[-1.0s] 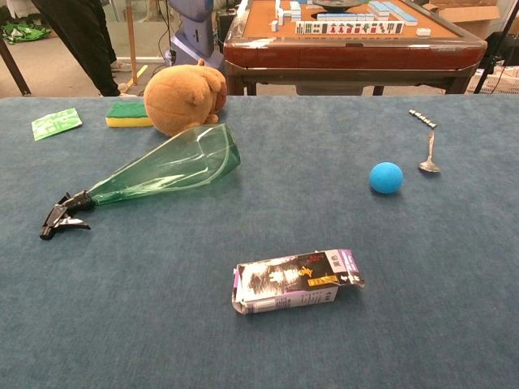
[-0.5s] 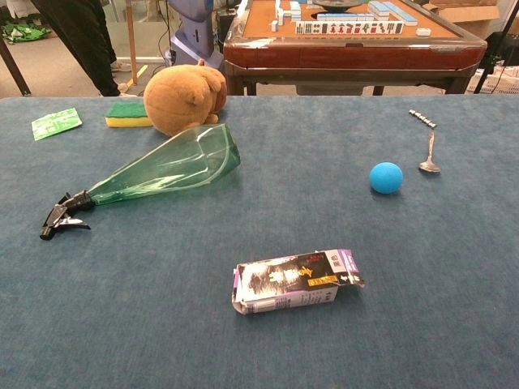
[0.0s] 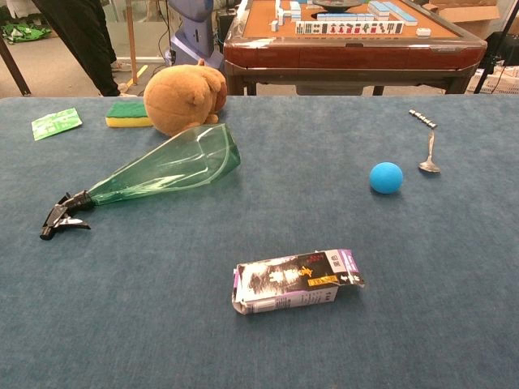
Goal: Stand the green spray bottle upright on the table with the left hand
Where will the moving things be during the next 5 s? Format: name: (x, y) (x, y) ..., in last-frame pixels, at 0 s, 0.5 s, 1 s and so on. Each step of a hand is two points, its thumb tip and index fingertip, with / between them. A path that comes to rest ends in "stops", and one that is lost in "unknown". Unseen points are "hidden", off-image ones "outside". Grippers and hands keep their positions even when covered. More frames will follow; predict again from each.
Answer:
green translucent spray bottle: (156, 173) (156, 173) (156, 173) (156, 173) (156, 173) (128, 179) (94, 188) (84, 192) (89, 191) (106, 187) (104, 188)
five-fingered robot hand: outside (25, 141)/(72, 113) (111, 115)/(159, 103) (182, 118)/(224, 112) (219, 133)/(253, 130) (190, 137)/(213, 135) (136, 124)/(154, 121) (136, 118)/(157, 117) (129, 135)/(149, 136) (96, 135)/(112, 135) (96, 156)/(132, 139)

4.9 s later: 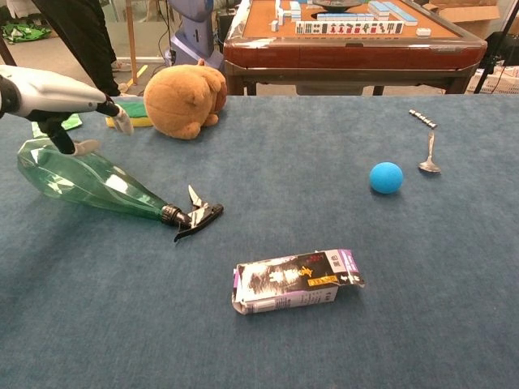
green translucent spray bottle: (104, 188) (104, 188) (104, 188) (108, 175) (132, 133) (146, 99) (151, 105) (141, 115) (137, 117) stops
five-fingered robot hand: (98, 145)/(130, 133) (88, 199)/(139, 163) (91, 206)/(139, 172) (94, 195)/(137, 163) (127, 154)/(154, 117) (146, 108)/(161, 87) (153, 118)/(163, 89) (140, 133)/(146, 90) (122, 130)/(126, 75) (73, 126)/(84, 67) outside

